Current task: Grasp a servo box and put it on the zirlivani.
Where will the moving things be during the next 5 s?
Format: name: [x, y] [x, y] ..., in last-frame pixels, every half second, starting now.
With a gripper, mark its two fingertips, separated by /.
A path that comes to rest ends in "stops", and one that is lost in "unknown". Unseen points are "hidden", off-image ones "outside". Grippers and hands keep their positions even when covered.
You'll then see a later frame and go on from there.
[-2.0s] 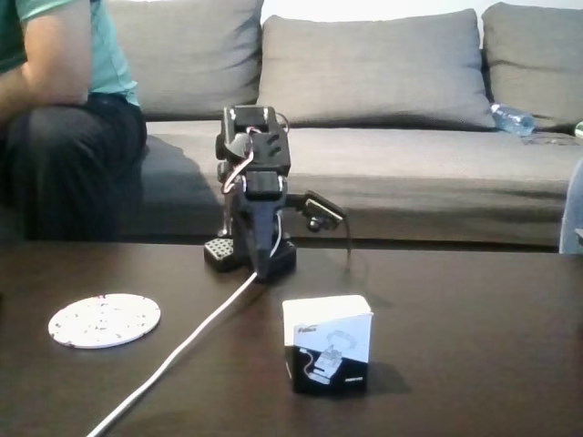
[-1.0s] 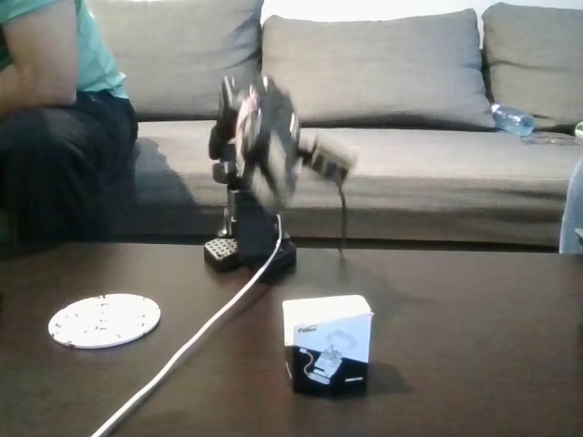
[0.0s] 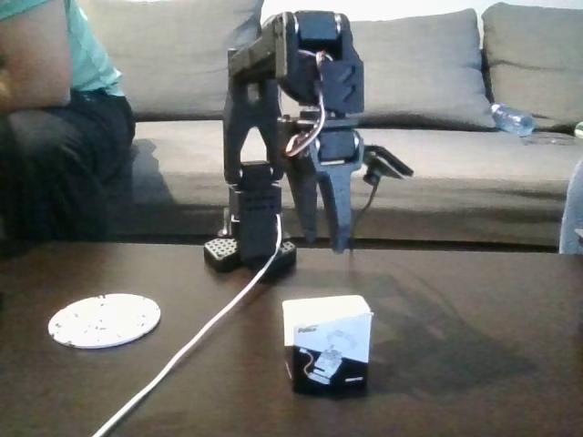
black and white servo box: [327, 345] [327, 345] [327, 345] [327, 345] [327, 345] [327, 345] [308, 333] [259, 303] [211, 273] [165, 254] [121, 241]
gripper: [312, 243]/[336, 253] [312, 250]/[348, 268] [280, 260]/[312, 288] [295, 284]/[331, 315] [309, 281]/[350, 307] [295, 314]/[331, 355] [296, 323]/[317, 348] [295, 319]/[312, 339] [231, 261]/[242, 272] [116, 222]/[106, 230] [105, 225]/[85, 235]

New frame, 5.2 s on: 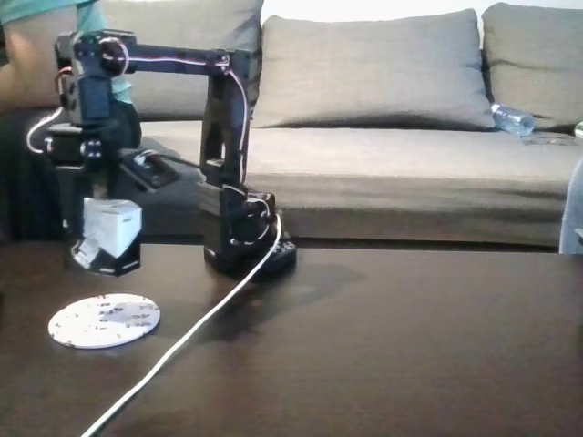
black and white servo box: [103, 236] [94, 272] [91, 278] [88, 284] [85, 289] stops
gripper: [100, 230]/[80, 239] [90, 262]/[69, 276] [89, 262]/[63, 281] [95, 255]/[67, 278] [94, 228]/[68, 243] [212, 227]/[212, 227] [266, 285]/[266, 285] [268, 279]/[268, 279] stops

